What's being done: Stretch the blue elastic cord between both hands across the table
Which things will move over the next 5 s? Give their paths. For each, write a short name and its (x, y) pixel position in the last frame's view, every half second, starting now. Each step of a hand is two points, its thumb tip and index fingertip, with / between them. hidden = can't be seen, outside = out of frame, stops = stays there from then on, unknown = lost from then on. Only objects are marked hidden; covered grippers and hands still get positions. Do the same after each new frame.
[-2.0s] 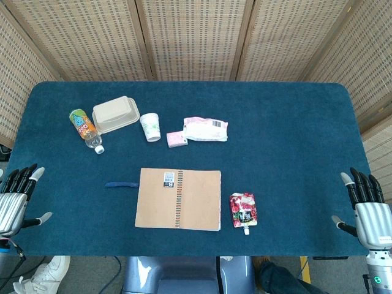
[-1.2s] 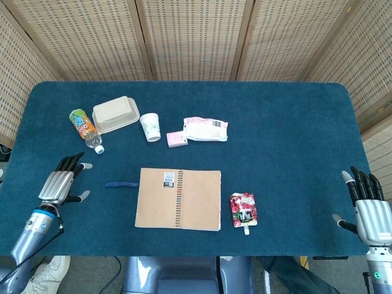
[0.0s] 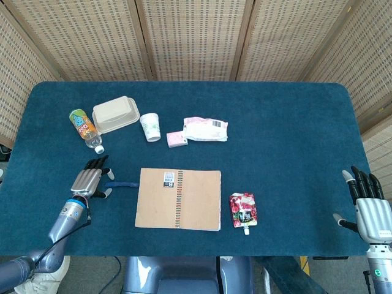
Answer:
blue elastic cord: (122, 184) (122, 184) (122, 185) (122, 185) (121, 183) (132, 176) (173, 173) (209, 175) (218, 178) (225, 180) (226, 180)
left robot hand: (111, 189)/(113, 179) (114, 187)/(116, 181) (115, 188)/(116, 182) (115, 187)/(116, 182) (114, 185)/(115, 180) (124, 178)/(126, 173) (165, 175)/(168, 169) (201, 176)/(205, 171) (210, 179)/(213, 175) (217, 180)/(220, 176) (219, 181)/(223, 177)
right robot hand: (334, 214)/(343, 170) (334, 214)/(343, 170) (334, 214)/(343, 170) (334, 214)/(344, 170) (334, 214)/(343, 170) (331, 210)/(339, 167) (316, 198)/(317, 162) (271, 188)/(267, 165) (248, 188)/(244, 169) (237, 187)/(235, 173) (233, 185)/(233, 176)

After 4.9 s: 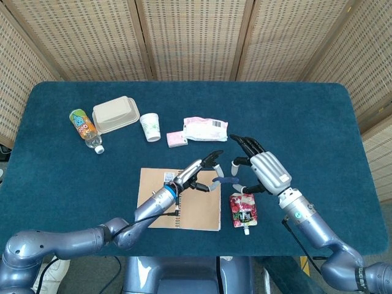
blue elastic cord: (226, 180) (227, 181) (227, 183) (227, 182) (222, 176) (214, 167) (203, 158) (193, 151) (184, 146) (186, 147) (204, 151)
left robot hand: (219, 181)/(222, 177) (220, 182)/(224, 178) (220, 183)/(224, 179) (219, 183)/(224, 179) (207, 174)/(211, 171) (179, 161)/(183, 159) (146, 148)/(149, 146) (103, 140)/(106, 138) (62, 133)/(65, 131) (33, 132)/(36, 130) (25, 129)/(29, 127)
right robot hand: (233, 185)/(233, 175) (232, 186)/(233, 178) (230, 186)/(232, 181) (230, 186)/(233, 181) (236, 181)/(238, 176) (246, 175)/(248, 171) (257, 170)/(258, 167) (277, 165)/(280, 162) (300, 161)/(303, 159) (333, 165)/(336, 162) (381, 176)/(385, 172)

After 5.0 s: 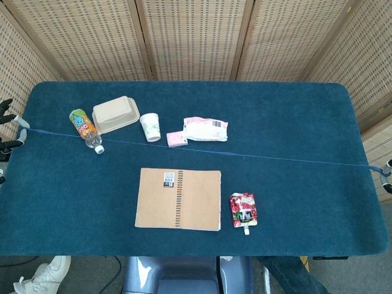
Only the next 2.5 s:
blue elastic cord: (204, 151) (214, 156) (245, 175) (245, 175) (233, 168) (208, 170)
left robot hand: (25, 129)/(29, 127) (15, 123)/(19, 121) (9, 120)/(13, 119) (26, 127)/(31, 125) (60, 148)/(64, 146) (80, 164)/(84, 162)
right robot hand: (381, 176)/(385, 172) outside outside outside (336, 162)/(339, 160) (264, 167)/(266, 164)

